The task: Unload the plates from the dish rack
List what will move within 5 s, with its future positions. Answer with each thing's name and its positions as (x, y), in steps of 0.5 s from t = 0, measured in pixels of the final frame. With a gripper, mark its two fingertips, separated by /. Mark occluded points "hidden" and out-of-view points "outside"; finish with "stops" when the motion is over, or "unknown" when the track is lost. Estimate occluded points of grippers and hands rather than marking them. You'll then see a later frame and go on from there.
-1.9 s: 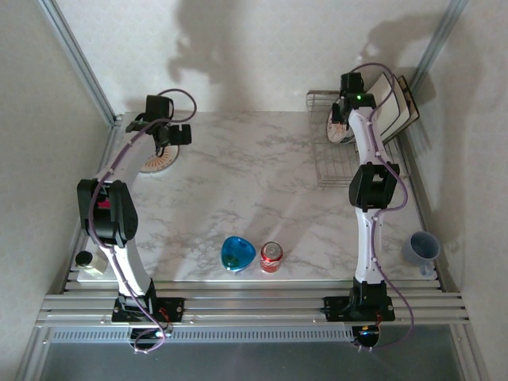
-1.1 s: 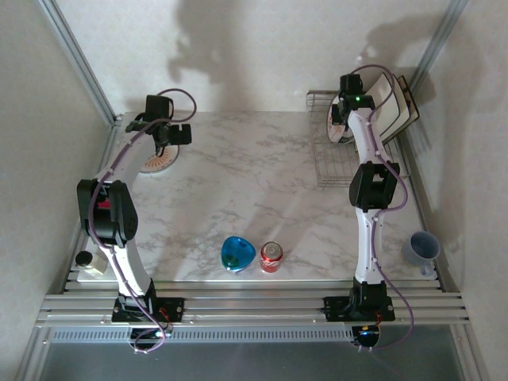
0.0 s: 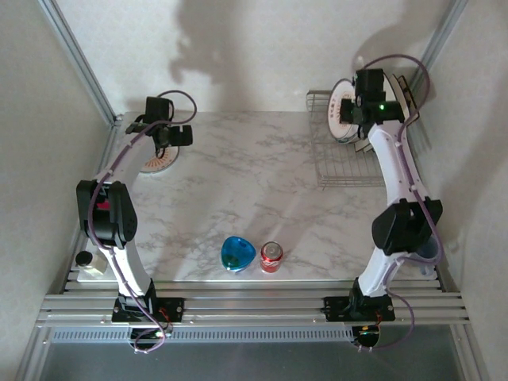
plate with orange sunburst pattern: (346, 109) (303, 125) (270, 133) (253, 132) (231, 131) (202, 128) (173, 124) (148, 136) (142, 148) (147, 152) (150, 151)
robot's left gripper: (159, 137)/(186, 136) (165, 137)/(192, 135) (205, 143)/(221, 138) (223, 142)/(228, 138) (225, 138)/(225, 138) (222, 133)/(222, 133) (175, 133)/(176, 133) (140, 153)/(141, 152) (137, 165)/(137, 164) (145, 169)/(145, 168) (147, 165)/(147, 165)
robot's right gripper: (353, 111)/(354, 111) (310, 139)/(311, 140) (288, 135)/(288, 136) (265, 136)/(265, 136) (256, 135)/(257, 136) (250, 129)/(266, 134) (299, 120)/(328, 121) (345, 126)/(376, 127) (347, 134)/(377, 135) (344, 137)/(373, 138) (343, 138)/(373, 139)

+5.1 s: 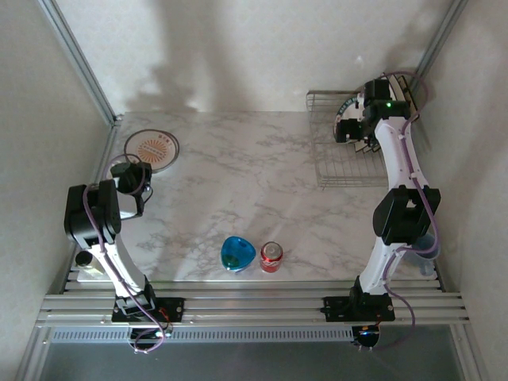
robot's left gripper: (147, 165)/(147, 165) (148, 164)/(148, 162) (147, 162)/(148, 155) (146, 162)/(152, 150) (144, 165)/(157, 153) (139, 163)/(156, 152) (139, 167)/(157, 157) (140, 171)/(159, 162) (139, 171)/(160, 163) (147, 132)/(175, 128) (151, 138)/(179, 137)
robot's right gripper: (343, 138)/(373, 139) (344, 138)/(373, 138) (342, 137)/(372, 138) (342, 136)/(372, 137) (341, 137)/(370, 138) (340, 137)/(370, 138) (340, 137)/(369, 138) (339, 137)/(368, 138) (338, 138)/(367, 138) (341, 134)/(370, 135) (342, 125)/(369, 126)

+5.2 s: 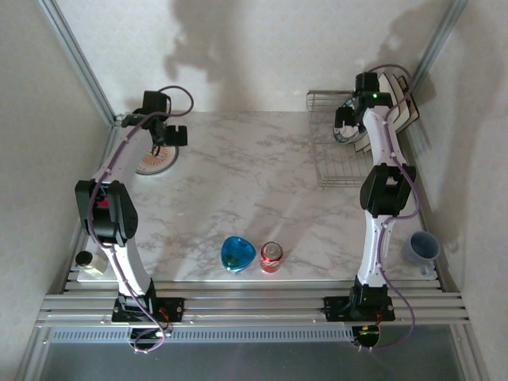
plate with green lettered rim: (352, 120) (352, 120) (350, 120) (348, 119) (348, 118) (352, 112) (357, 105) (337, 113) (310, 125) (290, 132) (282, 133)
robot's left gripper: (152, 139)/(180, 139) (154, 149)/(182, 148) (154, 148)/(182, 148) (156, 148)/(183, 148) (156, 148)/(184, 148) (156, 148)/(184, 148) (157, 148)/(184, 148) (156, 148)/(184, 147) (158, 148)/(185, 147) (161, 147)/(188, 146) (189, 137)/(210, 134)
robot's right gripper: (343, 123)/(369, 125) (343, 121)/(366, 123) (347, 117)/(361, 119) (351, 118)/(356, 119) (353, 118)/(355, 118) (356, 112)/(358, 112) (362, 102)/(364, 102) (351, 115)/(353, 115) (313, 125)/(315, 125) (299, 140)/(299, 141) (292, 143)/(293, 144)

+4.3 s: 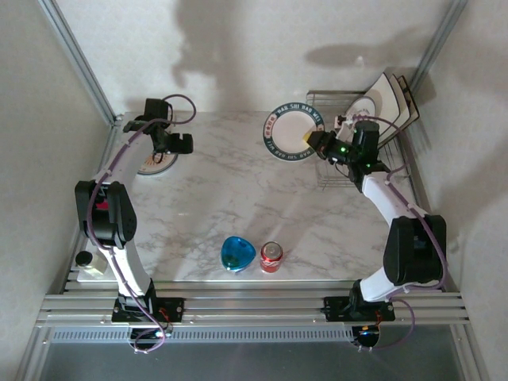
plate with green lettered rim: (294, 132) (285, 133) (276, 134) (267, 133) (258, 132) (256, 131) (253, 132) (210, 122) (162, 131) (153, 138) (148, 145)
robot's left gripper: (160, 147)/(187, 147) (169, 142)/(195, 141) (216, 134)/(228, 129) (232, 137)/(239, 132) (240, 137)/(242, 135) (240, 133)/(241, 133) (237, 132)/(237, 132) (192, 125)/(192, 125) (151, 142)/(152, 142) (139, 154)/(140, 154) (139, 161)/(139, 160)
robot's right gripper: (304, 138)/(305, 139) (296, 141)/(297, 142) (287, 142)/(288, 143) (273, 137)/(274, 138) (268, 137)/(268, 138) (266, 137)/(267, 138) (268, 123)/(280, 132) (327, 119)/(356, 121) (349, 137)/(379, 135) (347, 143)/(377, 141) (344, 146)/(374, 144)

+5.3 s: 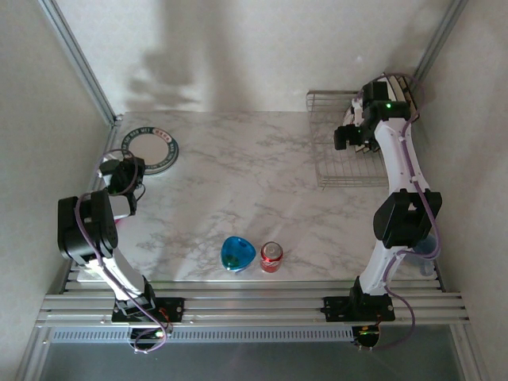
robot's left gripper: (140, 161)/(140, 160) (141, 161)/(141, 161) (141, 160)/(141, 160) (141, 159)/(141, 159) (141, 161)/(141, 160) (140, 161)/(141, 157) (137, 161)/(142, 152) (135, 165)/(146, 153) (129, 167)/(146, 154) (130, 169)/(150, 157) (138, 131)/(165, 124)
robot's right gripper: (342, 145)/(372, 143) (339, 146)/(368, 144) (338, 146)/(367, 143) (337, 146)/(366, 143) (337, 146)/(366, 143) (336, 146)/(365, 143) (337, 146)/(366, 143) (336, 146)/(365, 143) (337, 146)/(366, 143) (336, 146)/(365, 143) (345, 126)/(374, 126)

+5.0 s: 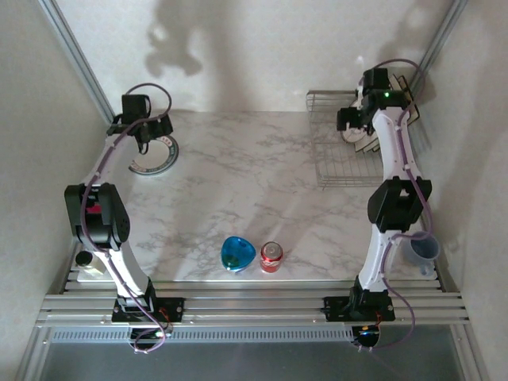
plate with red characters: (359, 120) (359, 120) (359, 120) (358, 119) (357, 119) (356, 118) (355, 117) (352, 109) (347, 96) (328, 104) (299, 125)
robot's left gripper: (138, 131)/(165, 124) (152, 137)/(180, 134) (154, 137)/(182, 135) (155, 137)/(182, 135) (156, 139)/(183, 137) (157, 141)/(184, 139) (158, 141)/(185, 140) (160, 141)/(187, 140) (160, 145)/(187, 144) (164, 148)/(191, 147) (171, 146)/(197, 145)
robot's right gripper: (345, 126)/(374, 126) (354, 125)/(381, 126) (352, 123)/(377, 124) (348, 119)/(368, 122) (353, 115)/(366, 118) (360, 111)/(364, 111) (363, 111)/(365, 112) (366, 104)/(368, 104) (362, 80)/(364, 80) (333, 112)/(334, 113) (301, 144)/(302, 145)

